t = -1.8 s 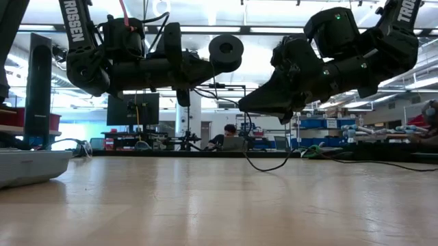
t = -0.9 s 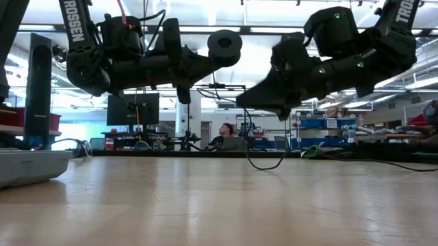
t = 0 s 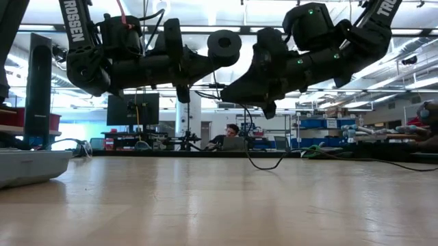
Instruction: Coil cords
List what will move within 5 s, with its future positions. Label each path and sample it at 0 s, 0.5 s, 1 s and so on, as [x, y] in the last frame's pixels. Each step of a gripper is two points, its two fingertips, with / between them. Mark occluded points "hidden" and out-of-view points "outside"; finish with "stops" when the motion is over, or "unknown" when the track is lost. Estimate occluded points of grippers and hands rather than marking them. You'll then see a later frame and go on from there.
black spool: [224, 48] [224, 49] [225, 66] [226, 83] [225, 81] [223, 67] [221, 53] [224, 80] [225, 112] [234, 126] [231, 111]
thin black cord: [281, 161] [281, 161] [288, 145] [295, 129] [299, 129] [299, 139] [300, 150] [307, 128] [292, 119] [257, 113] [252, 137]
robot's left gripper: [222, 62]/[222, 62] [222, 62]/[222, 62] [223, 66]/[223, 66] [216, 100]/[216, 100] [220, 95]/[220, 95] [217, 88]/[217, 88] [218, 63]/[218, 63] [218, 94]/[218, 94] [217, 126]/[217, 126] [223, 133]/[223, 133] [223, 120]/[223, 120]
robot's right gripper: [222, 95]/[222, 98] [226, 106]/[227, 108] [235, 118]/[235, 118] [268, 74]/[268, 75] [258, 76]/[258, 76] [271, 87]/[271, 87] [285, 122]/[285, 122] [297, 90]/[297, 90] [266, 71]/[266, 71] [224, 54]/[224, 54] [212, 66]/[212, 66]

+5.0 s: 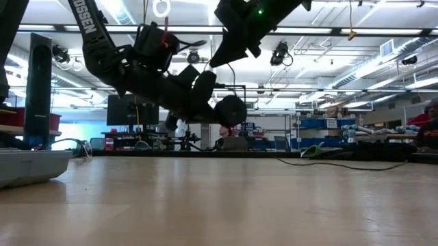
black spool: [231, 111] [229, 113] [227, 114] [213, 110] [203, 84] [221, 64] [230, 55] [229, 52] [220, 49] [206, 56] [204, 68]
thin black cord: [252, 137] [253, 143] [254, 151] [261, 158] [259, 160] [257, 161] [257, 161] [257, 161] [257, 161] [259, 160] [261, 160]
robot's left gripper: [223, 120]/[223, 120] [222, 122]/[222, 122] [221, 122]/[221, 122] [207, 122]/[207, 122] [197, 94]/[197, 94] [214, 74]/[214, 74] [225, 66]/[225, 66] [224, 66]/[224, 66] [223, 64]/[223, 64] [202, 67]/[202, 67] [195, 92]/[195, 92]
robot's right gripper: [212, 66]/[212, 66] [226, 75]/[226, 75] [237, 80]/[237, 80] [260, 107]/[262, 106] [241, 87]/[244, 91] [232, 95]/[235, 99] [219, 97]/[221, 101] [200, 102]/[203, 106] [204, 110]/[204, 110] [213, 102]/[213, 102] [234, 80]/[234, 80]

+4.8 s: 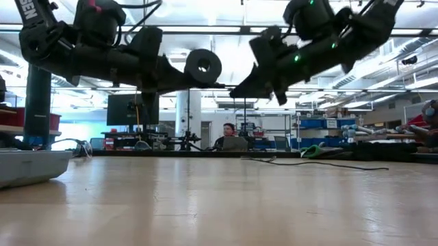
black spool: [203, 68] [205, 69] [208, 70] [211, 71] [212, 69] [213, 64] [213, 62] [211, 67] [207, 78] [200, 83] [196, 84]
thin black cord: [261, 160] [260, 160] [259, 161] [257, 161] [254, 162] [252, 162] [252, 162] [253, 161] stops
robot's left gripper: [197, 83]/[197, 83] [198, 103]/[198, 103] [202, 97]/[202, 97] [205, 86]/[205, 86] [206, 82]/[206, 82] [207, 81]/[207, 81] [208, 77]/[208, 77] [207, 81]/[207, 81] [202, 97]/[202, 97] [198, 104]/[198, 104] [198, 106]/[198, 106]
robot's right gripper: [231, 96]/[231, 96] [228, 75]/[228, 75] [223, 62]/[224, 63] [225, 66]/[226, 69] [224, 106]/[226, 108] [210, 123]/[215, 127] [200, 119]/[204, 122] [216, 123]/[216, 123] [240, 96]/[240, 96] [216, 67]/[216, 67] [195, 64]/[195, 65]

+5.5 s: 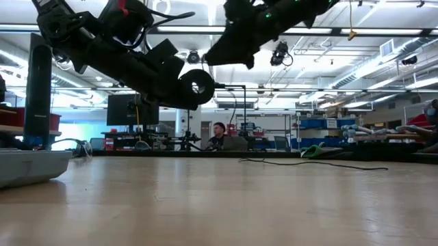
black spool: [196, 87] [193, 92] [191, 96] [193, 90] [194, 84] [196, 77] [204, 59] [208, 49] [208, 45] [210, 41] [213, 40]
robot's left gripper: [197, 107]/[197, 107] [197, 113]/[197, 113] [193, 120]/[193, 120] [196, 116]/[196, 116] [200, 109]/[200, 109] [204, 101]/[204, 100] [198, 70]/[198, 70] [200, 55]/[200, 54] [200, 53]/[200, 51] [200, 53]/[199, 48] [205, 48]/[204, 43]
robot's right gripper: [205, 59]/[207, 64] [228, 68]/[229, 72] [215, 78]/[215, 81] [207, 76]/[207, 81] [204, 80]/[204, 82] [205, 81]/[205, 81] [214, 72]/[214, 72] [213, 71]/[213, 71] [213, 67]/[213, 67] stops

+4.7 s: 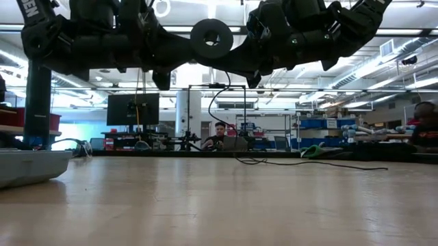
black spool: [211, 40] [214, 40] [208, 48] [196, 61] [187, 67] [187, 71] [187, 72] [190, 85] [199, 94] [204, 94] [204, 89]
thin black cord: [255, 161] [255, 161] [254, 161] [254, 161] [253, 161] [253, 161] [257, 161] [268, 152] [271, 149] [270, 150] [269, 155]
robot's left gripper: [202, 51]/[201, 45] [205, 48]/[204, 45] [202, 54]/[202, 54] [181, 67]/[181, 67] [178, 69]/[178, 69] [177, 74]/[177, 74] [177, 74]/[177, 74] [178, 86]/[178, 86] [193, 96]/[193, 96] [193, 97]/[193, 97] [197, 93]/[197, 93]
robot's right gripper: [213, 65]/[213, 65] [213, 65]/[213, 65] [213, 68]/[213, 70] [228, 99]/[229, 101] [214, 119]/[215, 122] [207, 132]/[208, 137] [207, 145]/[207, 146] [227, 93]/[227, 93] [211, 63]/[211, 63] [214, 65]/[214, 65] [200, 48]/[200, 48]

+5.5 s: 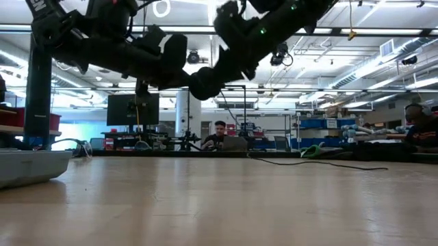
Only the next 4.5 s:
black spool: [205, 83] [198, 75] [192, 84] [182, 96] [182, 90] [184, 84] [185, 79] [185, 75] [185, 77] [185, 85]
robot's left gripper: [196, 82]/[196, 82] [186, 75]/[186, 75] [184, 81]/[184, 81] [171, 96]/[171, 96] [170, 95]/[170, 95] [175, 85]/[175, 85] [174, 87]/[174, 87] [175, 79]/[175, 79] [176, 77]/[176, 77] [175, 86]/[175, 86]
robot's right gripper: [204, 86]/[204, 86] [194, 82]/[194, 82] [203, 109]/[204, 109] [217, 129]/[221, 130] [223, 130]/[226, 131] [214, 141]/[218, 139] stops

